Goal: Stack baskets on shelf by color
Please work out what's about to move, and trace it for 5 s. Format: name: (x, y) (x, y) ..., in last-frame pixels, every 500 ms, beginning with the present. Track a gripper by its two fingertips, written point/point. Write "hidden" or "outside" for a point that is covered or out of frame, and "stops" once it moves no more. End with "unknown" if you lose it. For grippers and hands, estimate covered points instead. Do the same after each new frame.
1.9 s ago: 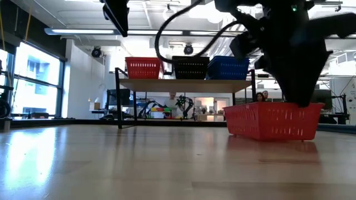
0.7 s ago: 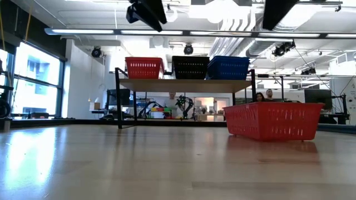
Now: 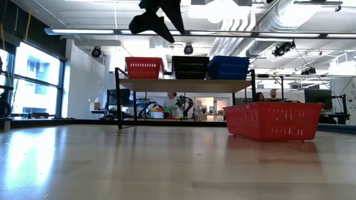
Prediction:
red plastic basket: (274, 121) (274, 121) (274, 121) (274, 121) (272, 120) (271, 119) (268, 96) (258, 41) (196, 13) (159, 10) (145, 37)
robot's left gripper: (173, 42)/(182, 34) (185, 49)/(197, 42) (209, 76)/(223, 67) (225, 99)/(239, 89) (229, 117)/(244, 108) (230, 122)/(238, 117) (240, 116)/(240, 116) (242, 66)/(242, 66) (185, 28)/(185, 28) (150, 19)/(150, 19) (134, 41)/(134, 41)
robot's right gripper: outside/(267, 2) outside stops

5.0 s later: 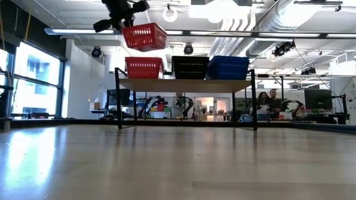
red plastic basket: (145, 37) (146, 48) (146, 53) (144, 57) (144, 66) stops
robot's left gripper: (134, 41)/(134, 41) (136, 54)/(136, 54) (133, 58)/(133, 58) (132, 58)/(133, 57) (129, 57)/(135, 56) (132, 37)/(136, 34) (126, 33)/(128, 28) (110, 28)/(109, 24) (104, 21)/(104, 21) (100, 39)/(100, 39) (104, 43)/(104, 43)
robot's right gripper: outside outside outside outside outside outside outside outside outside outside (283, 22)/(284, 28)

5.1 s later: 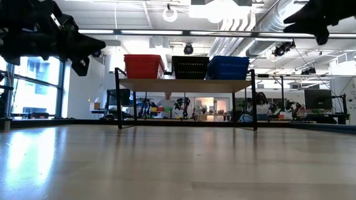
robot's left gripper: (105, 44)/(105, 44) (107, 62)/(107, 62) (106, 61)/(106, 61) (104, 42)/(104, 42) (92, 16)/(92, 16) outside (96, 32)/(96, 32) (97, 35)/(97, 35) stops
robot's right gripper: (283, 23)/(283, 29) (290, 39)/(286, 46) (291, 54)/(286, 62) stops

